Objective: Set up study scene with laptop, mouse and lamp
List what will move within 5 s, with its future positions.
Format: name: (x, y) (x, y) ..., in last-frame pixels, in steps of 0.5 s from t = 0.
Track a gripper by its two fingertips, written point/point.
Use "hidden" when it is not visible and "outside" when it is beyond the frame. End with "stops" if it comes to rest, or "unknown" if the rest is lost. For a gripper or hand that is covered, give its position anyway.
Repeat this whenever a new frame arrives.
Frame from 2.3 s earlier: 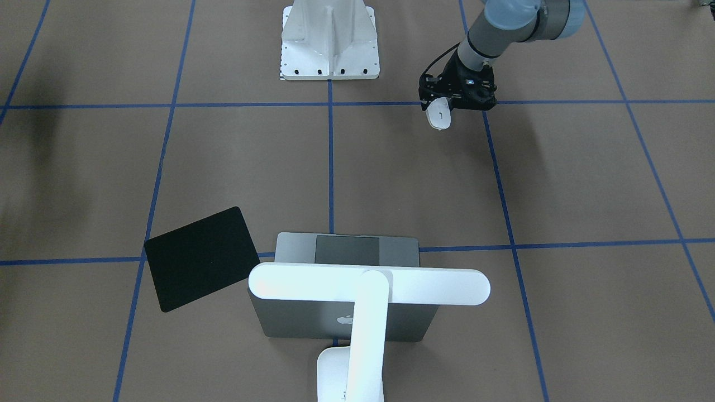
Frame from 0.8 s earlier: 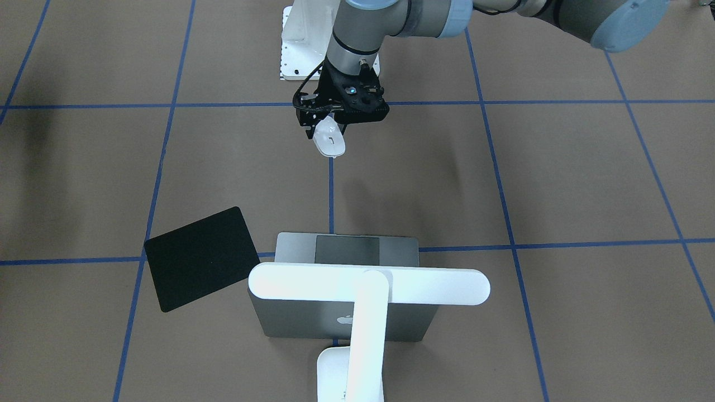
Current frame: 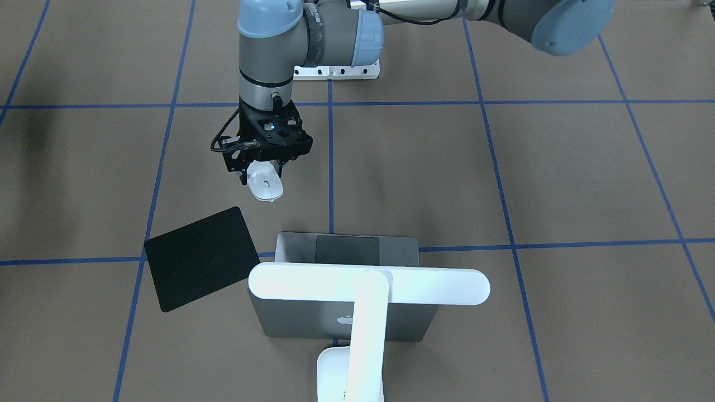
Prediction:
white computer mouse: (265, 181) (241, 202) (234, 205) (228, 205) (222, 206) (217, 208) (220, 220) (223, 231) stops
robot's left gripper: (270, 183)/(240, 189) (253, 200)/(222, 207) (245, 201)/(216, 208) (241, 203)/(212, 209) (237, 205)/(207, 212) (230, 205)/(200, 211) (234, 202)/(194, 210) (233, 202)/(192, 211) (236, 182)/(187, 189) (277, 166)/(231, 172) (366, 167)/(321, 172)

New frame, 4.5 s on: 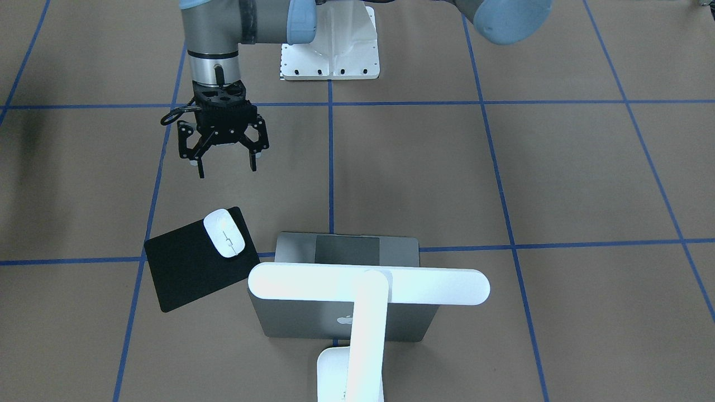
robot's left gripper: (276, 166)/(230, 172) (364, 167)/(319, 172) (436, 181)/(391, 186) (504, 194)/(457, 198) (588, 198)/(539, 200) (677, 190)/(627, 189) outside/(705, 173) outside outside stops

